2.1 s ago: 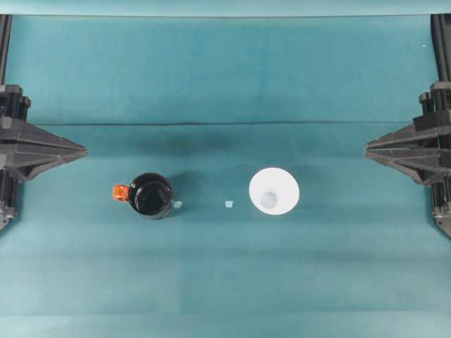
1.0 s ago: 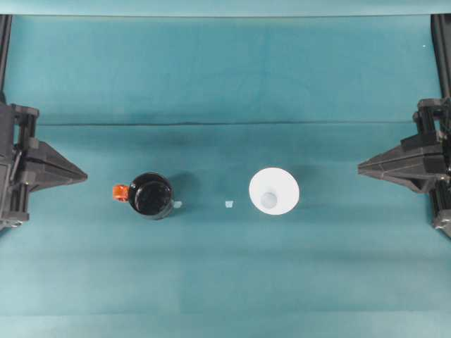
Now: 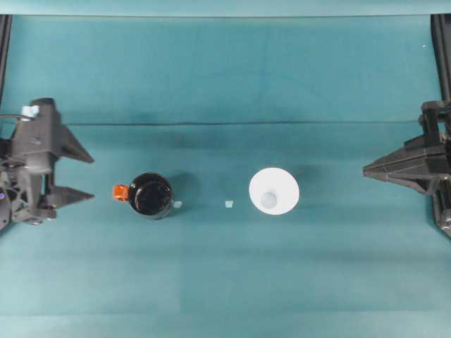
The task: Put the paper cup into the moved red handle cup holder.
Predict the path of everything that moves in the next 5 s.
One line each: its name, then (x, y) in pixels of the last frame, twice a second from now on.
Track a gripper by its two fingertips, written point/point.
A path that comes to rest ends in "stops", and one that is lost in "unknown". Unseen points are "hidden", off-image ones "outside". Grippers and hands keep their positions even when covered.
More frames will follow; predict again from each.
black cup holder with red handle: (149, 196) (149, 196) (149, 196) (149, 196) (149, 196) (151, 194) (157, 182) (160, 168) (199, 169) (217, 173) (218, 182)
robot's left gripper: (99, 159)/(99, 199) (113, 163)/(114, 206) (131, 168)/(133, 208) (135, 171)/(137, 210) (135, 179)/(136, 207) (136, 194)/(136, 207) (142, 178)/(142, 192) (134, 166)/(134, 180) (193, 166)/(193, 181) (201, 172)/(201, 185) (202, 182)/(201, 195)

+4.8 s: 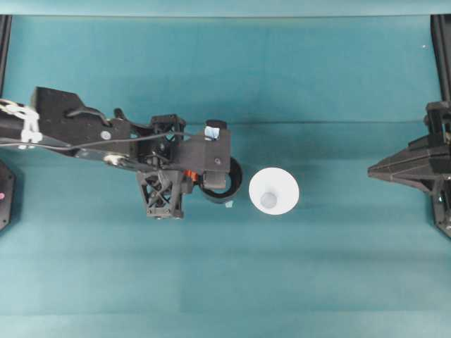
black cup holder with red handle: (217, 179) (220, 185) (222, 190) stops
robot's left gripper: (201, 176)/(200, 190) (205, 186)/(204, 199) (204, 189)/(203, 202) (208, 189)/(207, 202) (207, 188)/(206, 203) (208, 177)/(205, 215) (202, 167)/(199, 208) (146, 148)/(141, 194) (132, 143)/(127, 192) (128, 139)/(123, 189) (128, 140)/(123, 189)
robot's right gripper: (372, 170)/(372, 170) (372, 170)/(372, 170) (373, 170)/(373, 170) (373, 170)/(373, 170) (374, 169)/(374, 169) (374, 169)/(373, 169) (374, 171)/(374, 171) (375, 171)/(375, 171) (377, 154)/(377, 154) (364, 169)/(369, 129) (312, 171)/(331, 126)

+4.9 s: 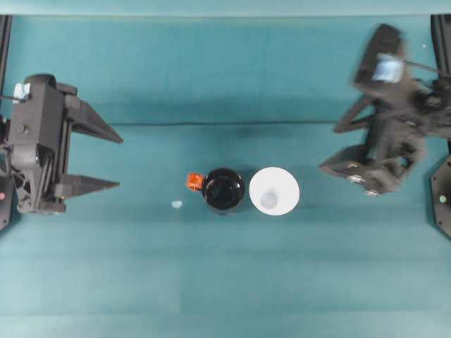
white paper cup: (274, 191) (274, 191) (274, 191) (274, 193) (275, 196) (286, 174) (265, 162) (232, 163) (225, 180) (225, 185) (224, 187)
robot's right gripper: (321, 170)/(340, 123) (286, 187)/(307, 145) (274, 195)/(294, 156) (278, 186)/(287, 168) (281, 181)/(281, 180) (292, 160)/(292, 160) (280, 142)/(280, 142) (234, 142)/(234, 142) (229, 163)/(229, 163) (231, 167)/(231, 167) (228, 168)/(228, 168)

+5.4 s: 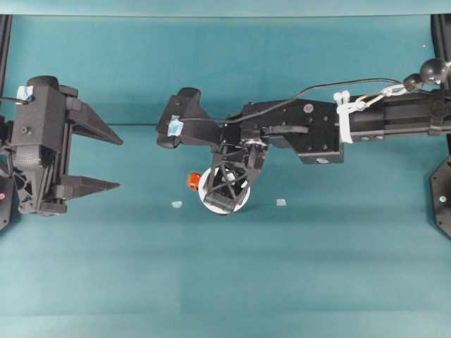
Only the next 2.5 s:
robot's right gripper: (222, 183)/(231, 162) (218, 192)/(233, 157) (223, 179)/(237, 142) (244, 177)/(258, 137) (255, 176)/(268, 134) (265, 175)/(277, 133)

